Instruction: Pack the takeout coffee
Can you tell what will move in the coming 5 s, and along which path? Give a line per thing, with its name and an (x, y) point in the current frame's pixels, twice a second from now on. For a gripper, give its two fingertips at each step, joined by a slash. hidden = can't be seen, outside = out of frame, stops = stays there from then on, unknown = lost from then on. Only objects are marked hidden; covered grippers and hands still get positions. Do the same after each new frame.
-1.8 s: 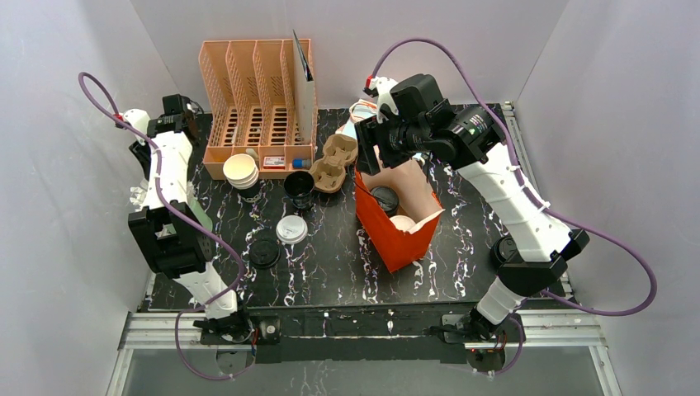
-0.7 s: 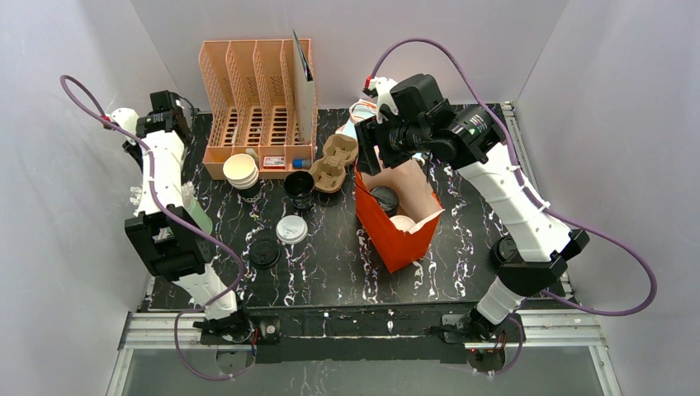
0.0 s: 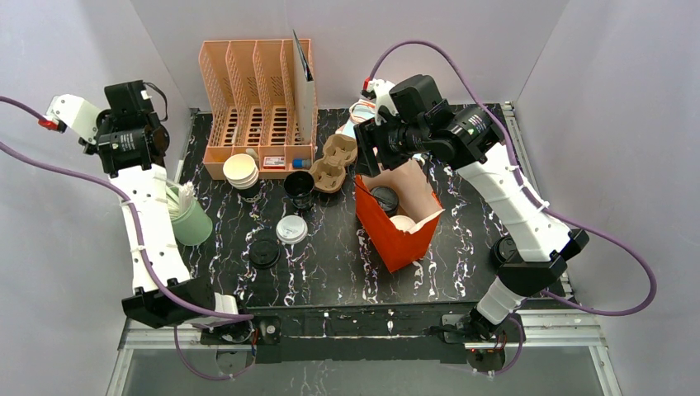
white wrapped straw: hidden (153, 155) (171, 106) (267, 78) (345, 98) (396, 148) (402, 188) (397, 195) stops
left gripper: (126, 155)/(129, 154) (121, 133)/(124, 131) (149, 80)/(151, 75) (258, 36)/(261, 32) (336, 55)/(338, 51) (391, 104)/(393, 100) (367, 146)/(377, 135) (275, 160)/(293, 147) (169, 172)/(187, 166) (141, 174)/(157, 170) (141, 172)/(156, 169)
right gripper: (369, 177)/(390, 168) (369, 177)/(390, 168) (385, 153)/(407, 149) (411, 141)/(430, 142) (427, 137)/(447, 141) (435, 135)/(456, 140) (435, 135)/(456, 140) (431, 134)/(452, 139) (425, 134)/(447, 138) (419, 133)/(441, 137) (416, 132)/(438, 137)

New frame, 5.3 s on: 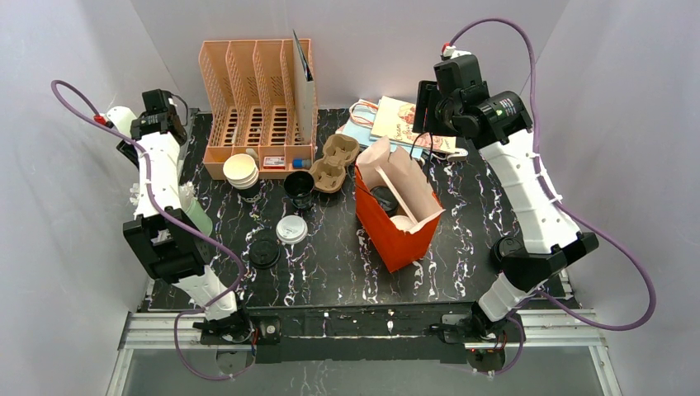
white wrapped straw: hidden hidden hidden hidden (154, 96) (279, 76) (378, 105) (380, 133) (385, 154) (392, 174) (394, 183)
left gripper: (140, 171)/(152, 168) (141, 173)/(148, 171) (142, 170)/(147, 167) (130, 154)/(134, 151) (117, 98)/(119, 95) (239, 53)/(241, 49) (349, 72)/(352, 67) (355, 90)/(358, 86) (361, 112)/(371, 106) (367, 134)/(387, 128) (369, 149)/(389, 143)
right gripper: (416, 132)/(437, 137) (416, 132)/(437, 137) (416, 132)/(437, 137) (413, 135)/(435, 138) (413, 136)/(434, 140) (417, 135)/(439, 139) (423, 133)/(445, 139) (428, 133)/(449, 140) (428, 139)/(449, 144) (426, 146)/(448, 149) (428, 150)/(446, 151)

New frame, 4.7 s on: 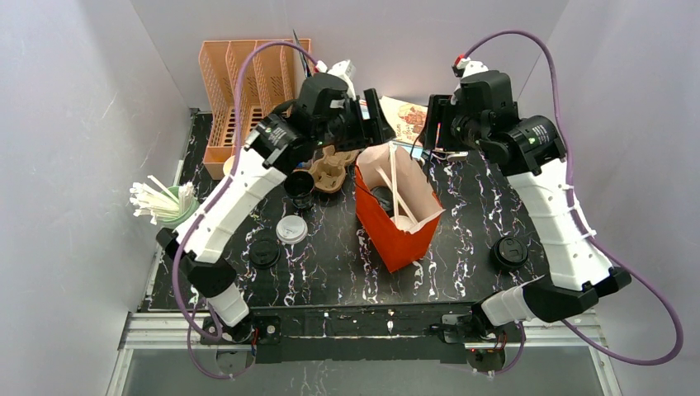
red paper bag: (398, 208) (395, 205) (391, 203) (398, 172) (395, 163) (388, 163) (379, 168) (370, 176) stops
white wrapped straw: (397, 195) (395, 193) (392, 192) (403, 165) (403, 158) (398, 158) (389, 162) (382, 167) stops
white wrapped straw: (395, 184) (392, 182) (390, 181) (400, 154) (398, 148) (393, 149) (385, 153) (378, 159) stops
coffee cup with black lid: (384, 201) (381, 199) (379, 197) (389, 168) (388, 160) (383, 161) (373, 168) (365, 175) stops
coffee cup with white lid: (401, 228) (398, 226) (395, 225) (397, 196) (393, 189) (385, 190) (374, 195) (366, 202) stops
left gripper: (370, 145)/(395, 138) (368, 153)/(383, 147) (366, 160)/(371, 157) (363, 133)/(366, 130) (355, 124)/(358, 120) (346, 123)/(349, 119) (336, 120)/(339, 116) (328, 122)/(341, 110) (275, 158)/(294, 144) (252, 199)/(275, 193) (254, 203)/(275, 200)
right gripper: (425, 150)/(447, 151) (431, 151)/(445, 152) (436, 152)/(442, 153) (435, 139)/(439, 141) (430, 133)/(435, 136) (425, 130)/(430, 133) (423, 132)/(428, 136) (415, 134)/(432, 139) (436, 169)/(457, 176) (432, 197)/(453, 201) (434, 198)/(453, 203)

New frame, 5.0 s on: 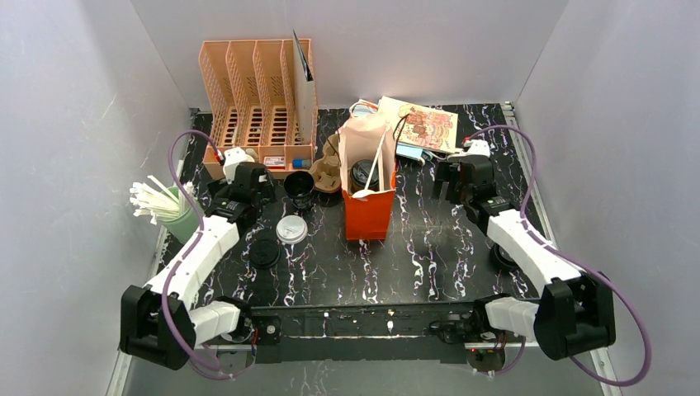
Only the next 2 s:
left gripper: (254, 203)/(276, 200) (214, 210)/(238, 209) (223, 201)/(246, 199) (246, 196)/(268, 195) (249, 196)/(271, 195)
right gripper: (434, 198)/(453, 203) (444, 202)/(461, 209) (444, 220)/(461, 225) (447, 216)/(463, 221) (447, 216)/(464, 221)

